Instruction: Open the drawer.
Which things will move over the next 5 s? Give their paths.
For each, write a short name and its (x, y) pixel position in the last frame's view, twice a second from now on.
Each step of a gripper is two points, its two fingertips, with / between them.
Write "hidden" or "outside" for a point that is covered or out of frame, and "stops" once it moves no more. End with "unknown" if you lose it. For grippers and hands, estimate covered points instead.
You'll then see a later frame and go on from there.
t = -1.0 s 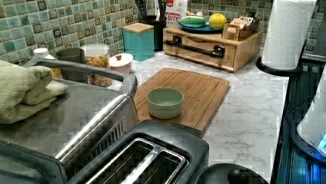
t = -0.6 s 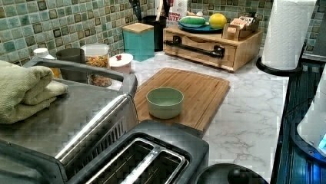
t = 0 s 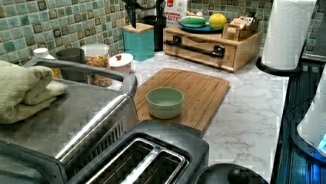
black robot gripper: (135, 28)/(157, 23) (154, 38)/(172, 40) (170, 41)/(184, 37) (175, 42)/(188, 35) (176, 44)/(186, 34) (178, 47)/(189, 37) (178, 48)/(191, 39) (180, 54)/(191, 43) (186, 63)/(192, 50) (189, 71)/(193, 55) (185, 72)/(192, 55)

